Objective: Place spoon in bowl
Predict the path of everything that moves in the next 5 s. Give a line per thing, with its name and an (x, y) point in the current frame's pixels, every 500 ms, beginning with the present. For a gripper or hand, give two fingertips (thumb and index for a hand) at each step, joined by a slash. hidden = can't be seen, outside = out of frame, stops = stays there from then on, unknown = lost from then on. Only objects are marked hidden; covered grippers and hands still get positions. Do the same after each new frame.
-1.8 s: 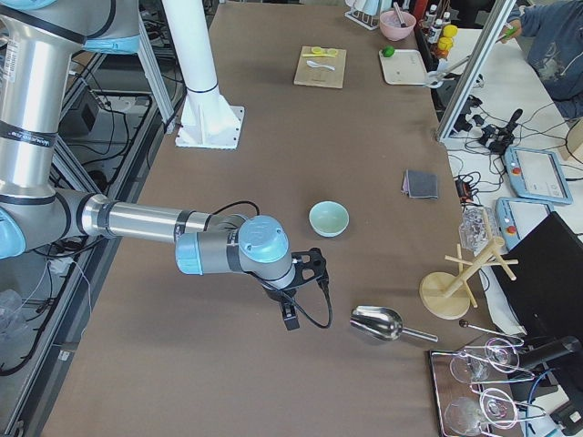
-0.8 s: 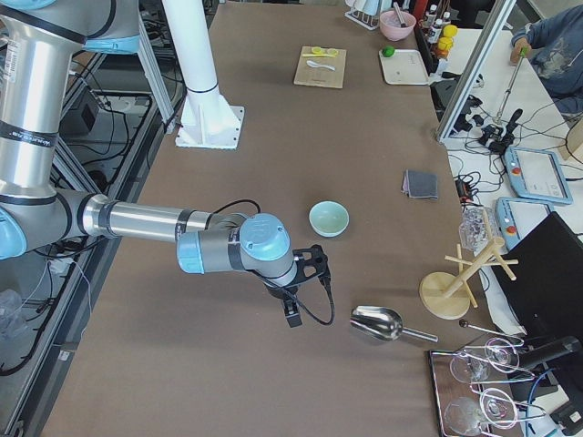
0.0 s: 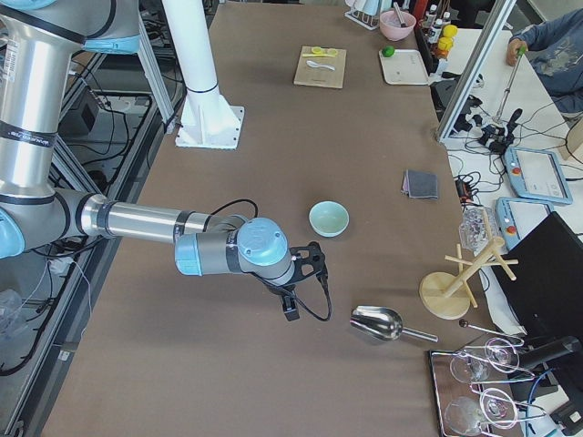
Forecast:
light green bowl: (329, 218) (329, 218) (329, 218) (329, 218) (329, 218) (329, 218) (329, 218) (329, 217) (328, 215) (320, 176) (311, 147)
hand on the right: (519, 51)/(511, 64) (520, 50)/(511, 58) stops
robot's left gripper: outside outside outside outside outside outside outside outside outside outside/(323, 5) (326, 33)/(321, 40)
robot's right gripper: (286, 278)/(294, 310) (287, 274)/(293, 307) (289, 273)/(294, 307) (299, 263)/(303, 296) (327, 228)/(328, 255) (338, 220)/(338, 245) (332, 224)/(333, 245) (328, 229)/(328, 243) (327, 230)/(327, 231) (320, 190)/(320, 191) (302, 150)/(302, 151)

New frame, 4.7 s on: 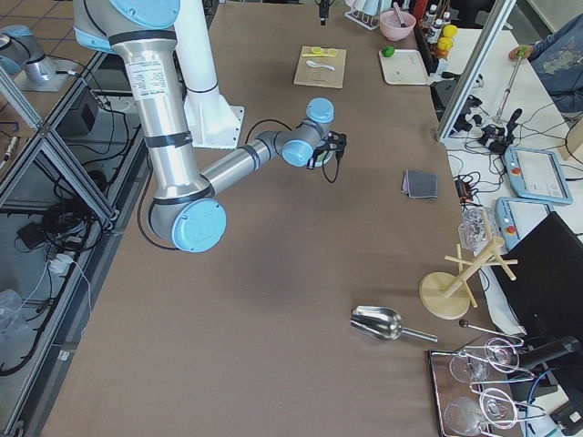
light green bowl: (316, 155) (306, 140) (296, 126) stops
white spoon: (320, 65) (320, 65) (320, 65) (320, 65) (320, 65) (319, 68) (317, 75) (305, 95) (296, 114) (303, 125) (303, 125)
hand on the right: (520, 50)/(510, 56) (520, 50)/(510, 56) (520, 50)/(510, 56) (520, 50)/(510, 56) (520, 50)/(510, 56) (520, 50)/(510, 56) (520, 50)/(510, 56) (520, 50)/(510, 56) (520, 50)/(510, 56) (520, 50)/(511, 56) (525, 46)/(517, 45)
robot's left gripper: (326, 15)/(323, 22) (326, 44)/(321, 51) (328, 57)/(323, 63) (328, 62)/(324, 67) (327, 63)/(324, 67) (326, 65)/(325, 66) (323, 76)/(322, 78) (311, 99)/(310, 100) (302, 113)/(301, 114) (311, 109)/(307, 115) (329, 71)/(324, 78)
robot's right gripper: (312, 167)/(312, 168) (295, 141)/(295, 142) (290, 135)/(290, 136) (291, 131)/(290, 135) (298, 118)/(294, 136) (302, 120)/(296, 139) (320, 138)/(314, 159) (320, 186)/(318, 211) (314, 212)/(312, 239) (310, 222)/(308, 249) (311, 240)/(312, 269)

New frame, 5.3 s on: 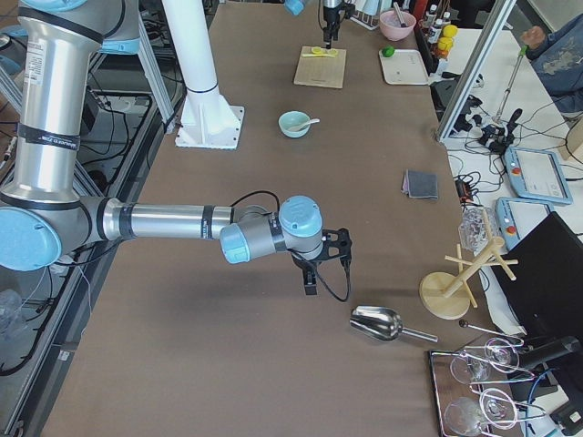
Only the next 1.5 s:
robot's left gripper: (335, 39)/(328, 47) outside/(319, 2) outside outside
robot's right gripper: (310, 258)/(312, 288) (309, 270)/(312, 302) (310, 270)/(313, 301) (312, 267)/(315, 298)

